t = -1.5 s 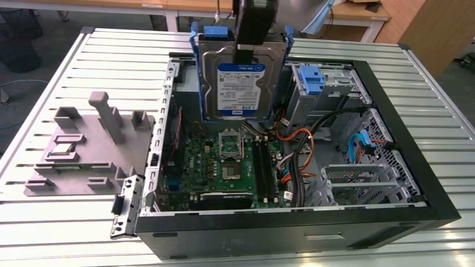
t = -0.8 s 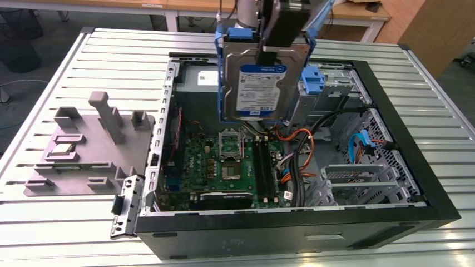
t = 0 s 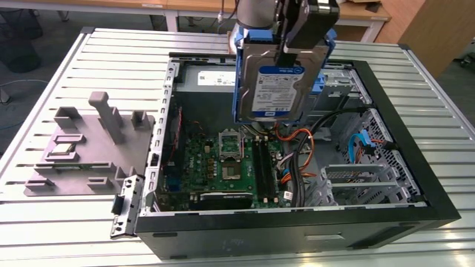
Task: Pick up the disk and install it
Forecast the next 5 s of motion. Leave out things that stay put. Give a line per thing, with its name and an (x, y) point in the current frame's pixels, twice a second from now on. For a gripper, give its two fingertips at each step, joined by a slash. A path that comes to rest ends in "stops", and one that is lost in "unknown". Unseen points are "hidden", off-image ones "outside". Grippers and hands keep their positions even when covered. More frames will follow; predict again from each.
hard disk in blue caddy: (281, 79) (282, 79) (284, 80) (285, 81) (287, 85) (289, 89) (289, 91) (289, 92) (291, 97) (293, 103) (294, 108)
black robot gripper: (285, 67)/(284, 61) (287, 68)/(285, 61) (289, 69)/(287, 62) (290, 70)/(289, 63) (292, 75)/(291, 68) (293, 79)/(292, 72) (294, 82)/(293, 75) (295, 83)/(293, 76) (296, 88)/(295, 81) (298, 95)/(296, 88) (300, 101)/(298, 94)

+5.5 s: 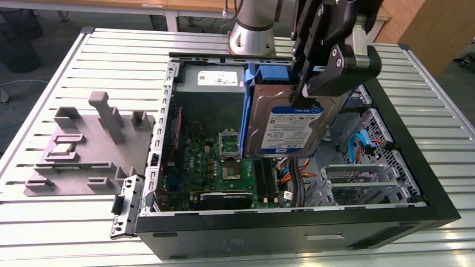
hard disk in blue caddy: (296, 114) (300, 118) (304, 121) (316, 121) (331, 121) (345, 121) (358, 125) (370, 129) (381, 131) (391, 132) (400, 133)
black robot gripper: (302, 108)/(300, 100) (307, 111)/(304, 104) (312, 115)/(309, 108) (327, 116)/(324, 108) (345, 116)/(341, 108) (362, 116)/(358, 108) (374, 120)/(370, 112) (386, 124)/(382, 116) (399, 126)/(394, 118) (410, 128)/(405, 120) (421, 130)/(415, 122)

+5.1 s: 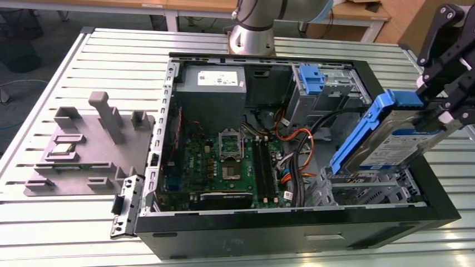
hard disk in blue caddy: (402, 133) (401, 136) (400, 138) (397, 141) (395, 143) (391, 147) (387, 151) (383, 155) (379, 158) (374, 163) (366, 170)
black robot gripper: (423, 131)/(417, 122) (421, 134)/(415, 125) (419, 137)/(413, 128) (416, 139)/(410, 130) (413, 141)/(407, 133) (409, 145)/(403, 136) (404, 150)/(399, 141) (399, 153)/(394, 145) (394, 157)/(389, 148) (391, 159)/(386, 148) (390, 160)/(382, 146)

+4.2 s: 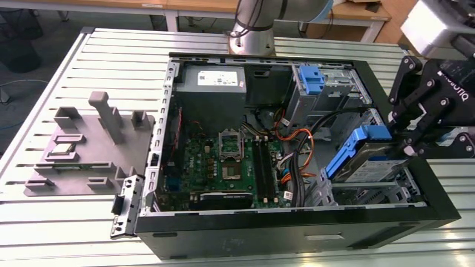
hard disk in blue caddy: (378, 159) (371, 166) (364, 173) (357, 180) (349, 186) stops
black robot gripper: (393, 158)/(387, 149) (391, 159)/(384, 147) (389, 161)/(381, 146) (387, 162)/(378, 144) (385, 164)/(375, 142) (384, 164)/(374, 142) (383, 164)/(373, 142) (381, 162)/(371, 140) (379, 160)/(369, 138) stops

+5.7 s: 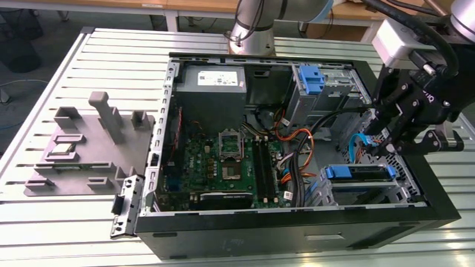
black robot gripper: (376, 154)/(367, 133) (376, 153)/(367, 131) (376, 152)/(366, 130) (376, 153)/(366, 131) (376, 155)/(367, 133) (374, 154)/(366, 135) (372, 154)/(365, 137) (370, 153)/(364, 139) (368, 153)/(363, 141) stops

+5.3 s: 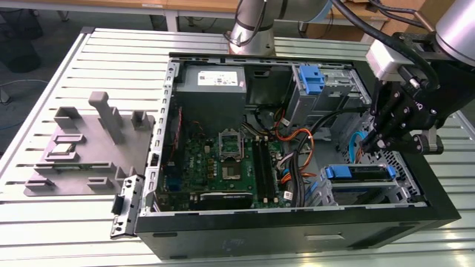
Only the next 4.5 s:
black robot gripper: (365, 151)/(362, 145) (367, 156)/(364, 149) (369, 159)/(366, 153) (368, 162)/(365, 155) (367, 164)/(364, 157) (367, 166)/(364, 160) (366, 168)/(363, 161) stops

